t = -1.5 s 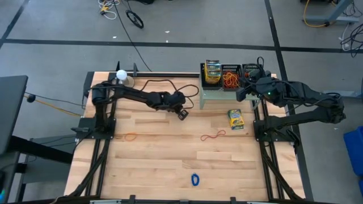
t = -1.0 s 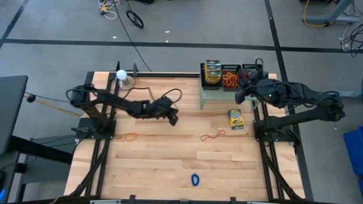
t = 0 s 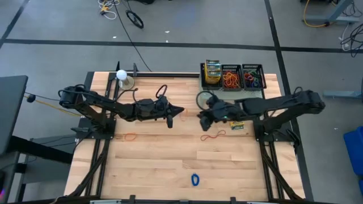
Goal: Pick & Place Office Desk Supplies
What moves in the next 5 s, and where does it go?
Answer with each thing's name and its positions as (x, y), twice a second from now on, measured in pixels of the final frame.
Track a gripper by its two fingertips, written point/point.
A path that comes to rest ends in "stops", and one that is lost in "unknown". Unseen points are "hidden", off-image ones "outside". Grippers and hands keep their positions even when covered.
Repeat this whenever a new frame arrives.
orange rubber band: (184, 114) hidden hidden hidden hidden (230, 82) stops
robot's left gripper: (184, 109)/(184, 109) (184, 109)/(184, 109) (183, 108)/(184, 109) (179, 99)/(180, 102) (179, 100)/(180, 103) (179, 100)/(180, 103) (178, 100)/(180, 103) (178, 103)/(179, 105) (176, 113)/(177, 113) stops
robot's right gripper: (198, 116)/(201, 113) (184, 115)/(187, 113) (190, 112)/(190, 111) (215, 97)/(215, 97) (235, 72)/(235, 72) (231, 74)/(231, 74) (233, 72)/(239, 70) (231, 87)/(232, 85) (219, 125)/(219, 124) (217, 139)/(217, 134) (214, 139)/(214, 136)

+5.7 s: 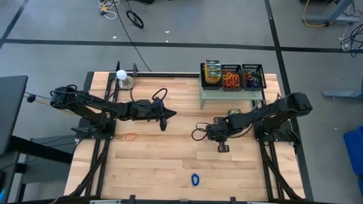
red rubber band: hidden hidden (226, 93) (229, 79) stops
robot's left gripper: (176, 113)/(176, 113) (176, 113)/(176, 113) (176, 113)/(176, 113) (176, 113)/(176, 113) (176, 113)/(176, 113) (173, 113)/(173, 113) (172, 127)/(173, 127) (167, 132)/(167, 132) stops
robot's right gripper: (215, 139)/(215, 139) (222, 122)/(222, 122) (229, 85)/(229, 84) (233, 73)/(233, 73) (232, 76)/(235, 75) (227, 77)/(230, 75) (225, 98)/(225, 97) (201, 131)/(201, 131) (187, 149)/(188, 145) (192, 173)/(193, 164) (198, 179)/(199, 173)

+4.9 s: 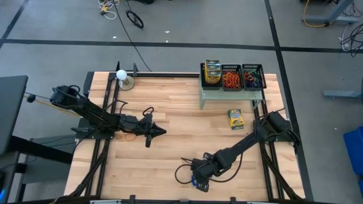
robot's right gripper: (198, 180)/(200, 172) (197, 177)/(198, 172) (198, 177)/(199, 174) (201, 161)/(202, 160) (197, 153)/(199, 148) (196, 161)/(196, 155) (197, 163)/(196, 157) (198, 160)/(198, 157) (193, 154)/(195, 153) (197, 154)/(199, 149) (193, 156)/(193, 151)

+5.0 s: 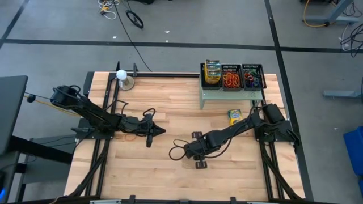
robot's right gripper: (193, 156)/(193, 151) (196, 154)/(196, 151) (198, 141)/(198, 140) (235, 92)/(236, 92) (251, 72)/(251, 72) (248, 72)/(254, 71) (243, 93)/(244, 93) (232, 118)/(232, 118) (235, 122)/(239, 124) (233, 124)/(239, 127) (238, 124)/(238, 125)

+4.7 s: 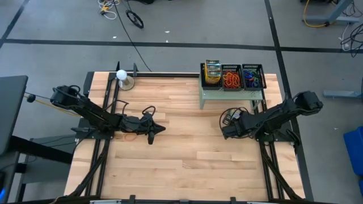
yellow crayon box: (236, 119) (229, 122) (213, 136) (211, 137) (209, 138) (208, 138) (206, 138) (204, 130) (205, 105) (209, 85) (213, 77)
robot's left gripper: (166, 129)/(166, 129) (166, 129)/(166, 129) (166, 129)/(166, 129) (165, 129)/(166, 129) (165, 129)/(166, 129) (166, 127)/(166, 127) (173, 128)/(174, 128) stops
robot's right gripper: (234, 124)/(238, 126) (237, 125)/(237, 125) (225, 138)/(226, 138) (220, 137)/(224, 136) (216, 138)/(219, 137) (215, 137)/(217, 137) (213, 137)/(214, 137) (212, 129)/(212, 129) (211, 107)/(211, 107) (218, 77)/(218, 77) (219, 76)/(219, 76)

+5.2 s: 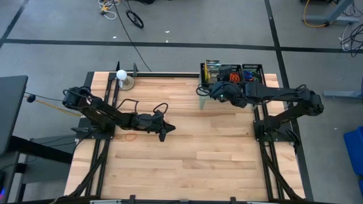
robot's left gripper: (175, 127)/(176, 129) (175, 128)/(176, 129) (175, 127)/(176, 128) (175, 127)/(176, 128) (175, 127)/(176, 128) (175, 127)/(176, 128) (175, 127)/(176, 128) (175, 131)/(175, 132) (161, 130)/(161, 130) (138, 135)/(139, 137) (129, 138)/(131, 141)
robot's right gripper: (218, 76)/(218, 76) (216, 79)/(216, 77) (216, 78)/(217, 74) (214, 80)/(216, 77) (217, 83)/(218, 80) (216, 78)/(216, 78) (218, 75)/(221, 71) (223, 72)/(226, 67) (218, 90)/(218, 89) (209, 105)/(209, 105) (209, 105)/(209, 105)

